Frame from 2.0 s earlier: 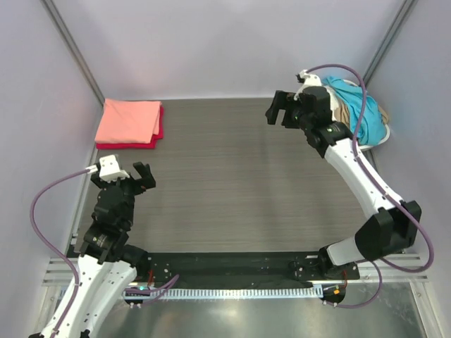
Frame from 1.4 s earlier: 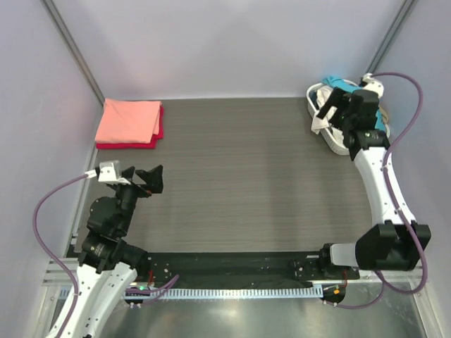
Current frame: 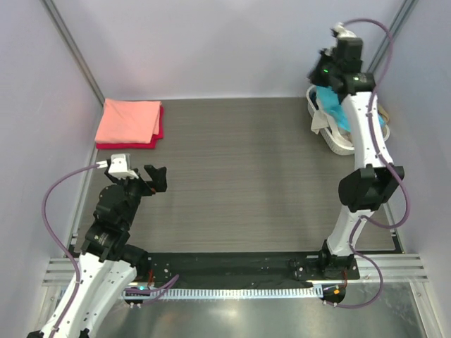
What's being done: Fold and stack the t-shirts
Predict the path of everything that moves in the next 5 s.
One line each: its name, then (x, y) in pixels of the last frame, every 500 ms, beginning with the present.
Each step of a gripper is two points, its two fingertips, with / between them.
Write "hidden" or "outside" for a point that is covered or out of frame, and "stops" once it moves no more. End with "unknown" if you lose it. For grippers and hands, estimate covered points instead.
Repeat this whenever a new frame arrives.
turquoise t-shirt: (347, 107) (187, 160) (186, 161) (196, 161) (235, 164) (261, 165) (261, 165) (261, 165) (267, 161) (277, 159) (282, 166)
robot's left gripper: (139, 169)/(165, 167) (133, 170)/(160, 167) (133, 172)/(159, 168) (131, 173)/(158, 169) (131, 173)/(159, 169) (132, 173)/(159, 169) (131, 173)/(158, 169) (131, 172)/(158, 169) (141, 160)/(167, 155) (174, 161)/(196, 156) (195, 156)/(214, 151)
robot's right gripper: (308, 75)/(308, 75) (314, 109)/(339, 119) (228, 173)/(250, 173) (219, 177)/(226, 177) (303, 150)/(326, 159) (234, 174)/(256, 172) (213, 186)/(233, 181) (223, 182)/(224, 182) (263, 143)/(263, 143) (341, 143)/(341, 143) (340, 144)/(340, 144)

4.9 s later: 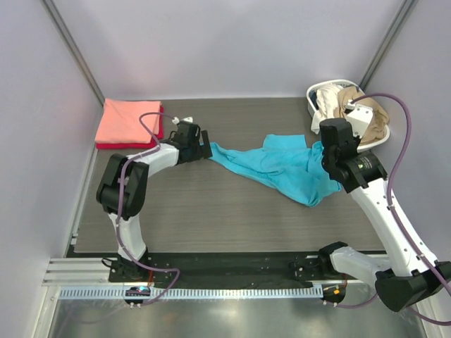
turquoise t-shirt: (282, 166) (283, 166) (251, 124) (252, 156) (252, 160) (254, 160) (248, 129) (247, 159) (247, 206) stops
robot's left gripper: (190, 159)/(210, 154) (209, 153)/(209, 153) (168, 49)/(170, 48) (171, 171)/(193, 167) (191, 179)/(214, 176) (209, 168)/(212, 168) (189, 97)/(189, 97) (169, 121)/(190, 117) (166, 164)/(184, 160) (178, 172)/(193, 168) (185, 163)/(195, 161)
robot's right gripper: (340, 145)/(341, 145) (340, 143)/(340, 143) (361, 113)/(362, 113) (332, 139)/(332, 139) (315, 144)/(316, 144) (312, 142)/(312, 142) (367, 117)/(368, 117) (343, 103)/(344, 103) (326, 141)/(326, 141) (318, 143)/(318, 143) (315, 143)/(316, 143)

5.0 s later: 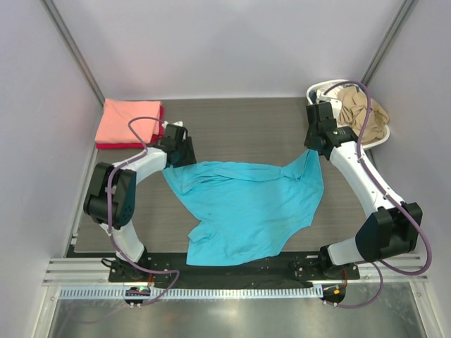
turquoise t-shirt: (247, 206) (247, 206) (242, 195) (281, 173) (404, 214) (351, 171) (254, 147) (239, 171) (236, 179) (236, 179) (246, 178)
robot's left gripper: (187, 163)/(196, 161) (194, 162)/(194, 162) (176, 125)/(176, 125) (85, 107)/(85, 107) (142, 114)/(160, 117) (174, 160)/(190, 162) (160, 152)/(179, 153) (173, 188)/(189, 186) (183, 213)/(200, 208) (201, 205)/(207, 204) (197, 174)/(198, 174)
robot's right gripper: (315, 143)/(315, 143) (315, 145)/(315, 145) (324, 133)/(325, 133) (443, 124)/(443, 124) (419, 106)/(419, 106) (301, 71)/(301, 71) (319, 83)/(319, 83) (299, 158)/(300, 158) (307, 151)/(307, 151) (311, 153)/(311, 153) (319, 145)/(319, 145)

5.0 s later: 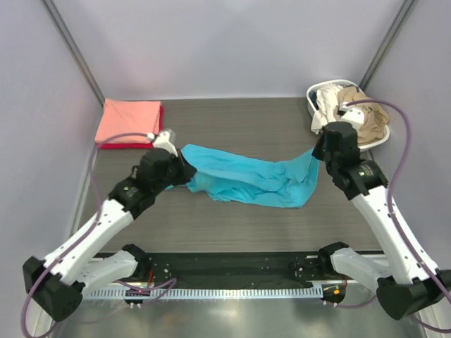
turquoise t-shirt: (247, 178) (301, 167) (398, 215) (333, 189) (237, 180) (201, 206) (211, 205) (221, 202) (225, 201) stops
robot's left gripper: (196, 169)/(196, 169) (124, 125)/(124, 125) (135, 136)/(155, 141) (165, 182)/(184, 185) (148, 172)/(168, 174) (164, 198)/(182, 197) (175, 223)/(189, 220) (176, 239)/(194, 235) (178, 248)/(195, 244) (196, 244)/(203, 242) (194, 241)/(194, 241)
robot's right gripper: (321, 142)/(321, 142) (425, 114)/(426, 114) (419, 125)/(419, 125) (271, 97)/(271, 97) (289, 103)/(290, 103) (283, 172)/(283, 172) (313, 158)/(313, 158) (332, 158)/(332, 158) (334, 157)/(335, 157) (333, 156)/(333, 156) (330, 155)/(331, 156)

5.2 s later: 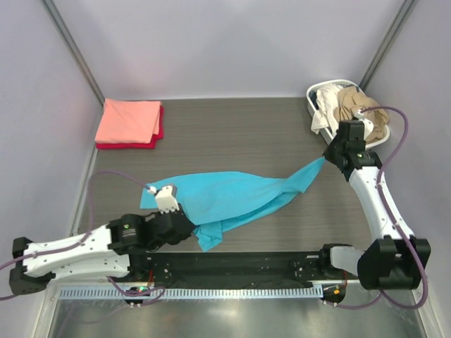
turquoise t-shirt: (225, 199) (241, 185) (261, 178) (246, 184) (215, 189) (214, 189) (222, 185) (234, 180) stops
robot's left gripper: (193, 225)/(194, 225) (143, 160)/(143, 160) (117, 117)/(117, 117) (159, 110)/(160, 110) (151, 128)/(175, 124) (153, 174)/(175, 166) (163, 171)/(183, 161) (165, 173)/(185, 163) (152, 204)/(169, 193) (159, 211)/(160, 210) (155, 170)/(176, 160)
robot's right gripper: (330, 153)/(330, 154) (378, 122)/(378, 122) outside (309, 93)/(313, 94) (289, 114)/(311, 119) (253, 151)/(272, 155) (275, 139)/(292, 146) (275, 125)/(292, 131) (262, 133)/(281, 136) (265, 158)/(285, 161) (265, 159)/(284, 161)

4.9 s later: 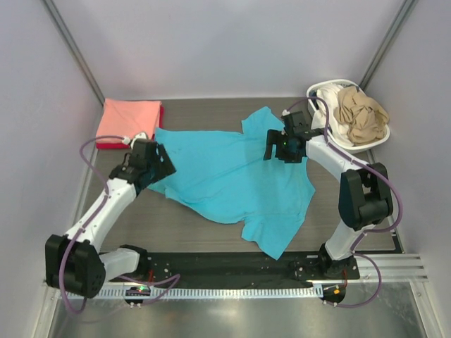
robot's left gripper: (155, 177)/(172, 169) (155, 203)/(171, 194) (165, 207)/(174, 201) (170, 201)/(171, 200) (168, 198)/(168, 198) (155, 199)/(161, 194) (166, 207)/(176, 199) (173, 200)/(173, 200) (166, 203)/(167, 202) (163, 209)/(165, 207) (163, 220)/(170, 213)
robot's right gripper: (265, 159)/(285, 162) (265, 161)/(284, 163) (265, 161)/(284, 164) (265, 161)/(284, 164) (267, 164)/(287, 167) (269, 185)/(289, 192) (268, 197)/(289, 204) (268, 196)/(289, 202) (268, 195)/(289, 201) (267, 203)/(287, 209) (265, 205)/(285, 212)

